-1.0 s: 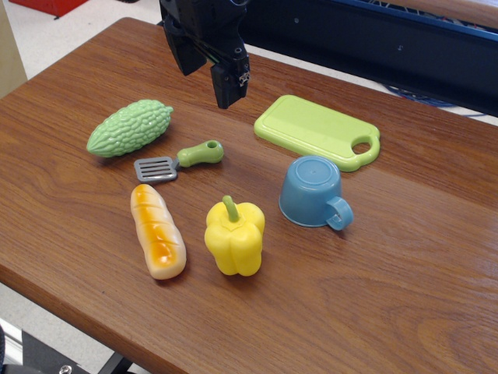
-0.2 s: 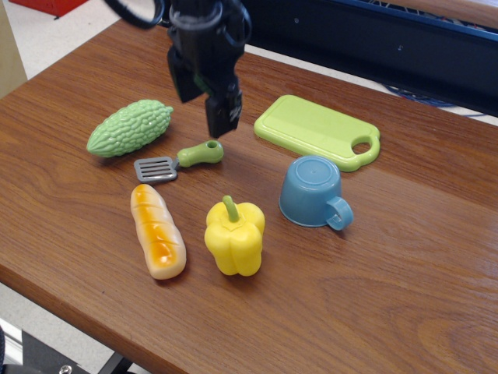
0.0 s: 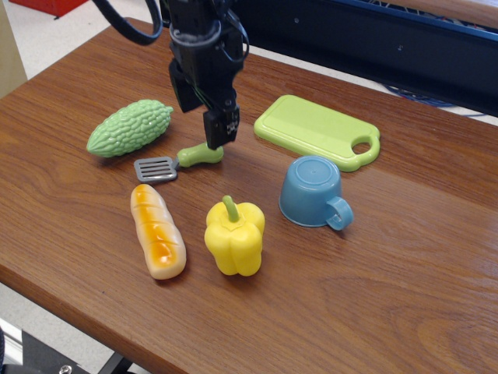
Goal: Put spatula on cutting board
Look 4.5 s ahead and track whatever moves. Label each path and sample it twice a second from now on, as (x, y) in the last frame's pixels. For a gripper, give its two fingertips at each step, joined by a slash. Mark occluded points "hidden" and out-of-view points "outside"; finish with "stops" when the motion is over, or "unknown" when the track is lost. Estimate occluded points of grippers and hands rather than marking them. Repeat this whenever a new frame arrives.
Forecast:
grey spatula with green handle: (179, 161) (179, 161) (179, 161) (178, 166) (188, 140) (220, 114) (259, 105) (295, 103) (316, 122) (317, 122)
black robot gripper: (191, 108)/(220, 146) (193, 130)/(219, 163) (195, 146)/(216, 175) (196, 157)/(211, 174) (206, 129)/(221, 143) (238, 103)/(252, 117) (278, 98)/(289, 113) (314, 98)/(323, 114) (334, 114)/(345, 135) (333, 98)/(351, 133)

